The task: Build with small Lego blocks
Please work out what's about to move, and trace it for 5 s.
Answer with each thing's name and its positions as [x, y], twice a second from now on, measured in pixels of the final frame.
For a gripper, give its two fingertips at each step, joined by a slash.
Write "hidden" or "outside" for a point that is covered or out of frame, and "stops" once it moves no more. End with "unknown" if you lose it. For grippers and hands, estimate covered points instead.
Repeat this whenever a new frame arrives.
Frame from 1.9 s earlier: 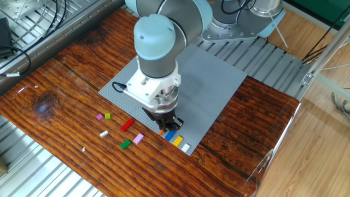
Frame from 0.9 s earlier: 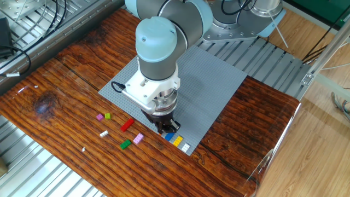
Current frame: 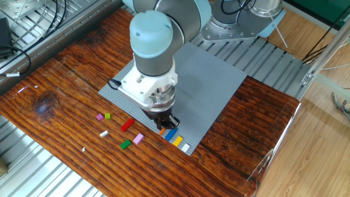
gripper: [162, 128]/[161, 127] [157, 131]/[152, 128] [149, 145]/[134, 136] [144, 147]/[124, 135] [142, 146]/[124, 135] [143, 143]/[128, 134] [144, 142]/[130, 133] [143, 144]/[131, 136] stops

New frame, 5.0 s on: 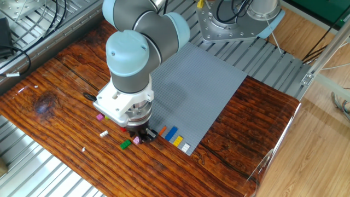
light pink Lego brick: [138, 138] [138, 138] [138, 138] [138, 138] [138, 138] [138, 138] [139, 137] [143, 133] [150, 127] [154, 125] [156, 125]
gripper: [143, 142]/[134, 135] [143, 142]/[134, 135] [143, 141]/[135, 135] [143, 141]/[136, 136] [142, 141]/[136, 136] [141, 141]/[137, 137] [142, 139]/[138, 136] [146, 134]/[143, 131] [154, 128]/[150, 126] [158, 127]/[154, 124] [159, 126]/[156, 124]

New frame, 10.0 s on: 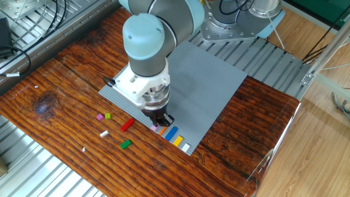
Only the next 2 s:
gripper: [158, 124]/[157, 124] [158, 123]/[157, 123] [156, 121]/[156, 121] [146, 136]/[145, 135] [135, 147]/[135, 146]

